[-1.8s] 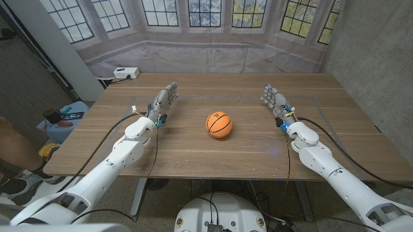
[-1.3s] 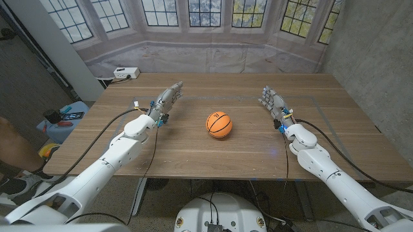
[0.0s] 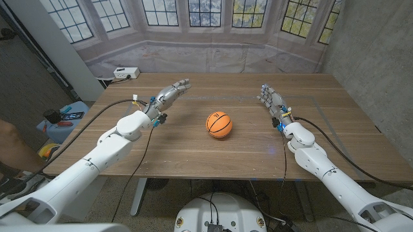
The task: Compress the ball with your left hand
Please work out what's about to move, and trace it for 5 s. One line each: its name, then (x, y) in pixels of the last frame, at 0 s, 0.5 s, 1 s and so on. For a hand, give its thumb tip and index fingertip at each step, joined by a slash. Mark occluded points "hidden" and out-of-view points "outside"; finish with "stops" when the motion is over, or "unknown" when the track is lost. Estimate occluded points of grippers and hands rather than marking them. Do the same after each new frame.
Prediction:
left robot hand: (190, 86)/(188, 80) (196, 89)/(194, 81) (202, 92)/(201, 82) (209, 96)/(208, 84) (214, 100)/(214, 86) (218, 105)/(218, 87) (220, 110)/(221, 90) (222, 114)/(224, 93) (223, 118)/(226, 95) (223, 120)/(227, 96) (221, 123)/(226, 98)
right robot hand: (257, 97)/(265, 84) (258, 96)/(266, 83) (258, 95)/(266, 82) (259, 94)/(267, 82) (260, 94)/(269, 81) (262, 94)/(271, 82) (263, 95)/(273, 82) (265, 96)/(275, 83) (267, 97)/(278, 84) (269, 98)/(281, 85) (271, 98)/(283, 87)

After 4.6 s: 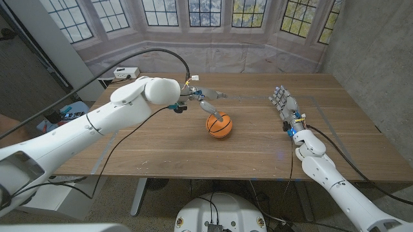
left robot hand: (223, 121)/(227, 97) (221, 123)/(226, 99) (221, 124)/(226, 101) (221, 127)/(227, 104) (221, 130)/(227, 107) (222, 132)/(228, 109) (223, 134)/(229, 111) (223, 135)/(228, 111) (221, 134)/(226, 111) stops
right robot hand: (269, 98)/(281, 86) (271, 99)/(283, 87) (273, 101)/(286, 89) (273, 102)/(287, 91) (274, 104)/(287, 92) (275, 107)/(289, 95) (277, 108)/(291, 96) (276, 108)/(290, 95) (275, 104)/(290, 93) (275, 102)/(290, 90) (273, 102)/(288, 90)

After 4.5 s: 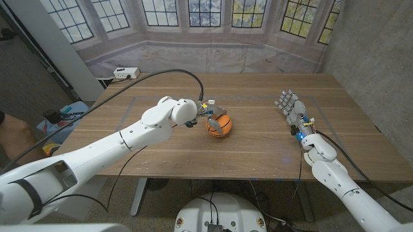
small orange basketball: (219, 124) (218, 121) (217, 119) (217, 117) (218, 111) (220, 107) (220, 104) (221, 100) (222, 97) (224, 94) (226, 92)
left robot hand: (221, 134)/(226, 113) (221, 131)/(225, 110) (221, 128)/(224, 108) (221, 125)/(223, 105) (224, 119)/(221, 99) (226, 113)/(220, 94) (227, 107)/(218, 91) (228, 102)/(217, 88) (228, 97)/(216, 87) (229, 92)/(217, 86) (229, 88)/(217, 85)
right robot hand: (275, 102)/(290, 90) (273, 102)/(288, 90) (272, 102)/(285, 89) (270, 101)/(283, 88) (269, 100)/(281, 87) (267, 100)/(279, 87) (266, 101)/(278, 87) (265, 101)/(277, 87) stops

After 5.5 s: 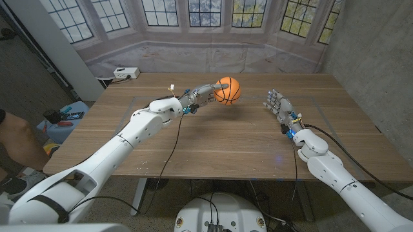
left robot hand: (228, 86)/(217, 86) (226, 84)/(217, 86) (225, 83)/(217, 86) (225, 81)/(218, 85) (225, 81)/(218, 84) (223, 81)/(216, 85) (221, 82)/(214, 86) (220, 81)/(214, 85) stops
right robot hand: (263, 103)/(274, 89) (263, 100)/(272, 86) (264, 95)/(272, 81) (266, 92)/(274, 78) (268, 91)/(275, 78) (268, 91)/(275, 78) (266, 92)/(274, 78) (265, 92)/(273, 79) stops

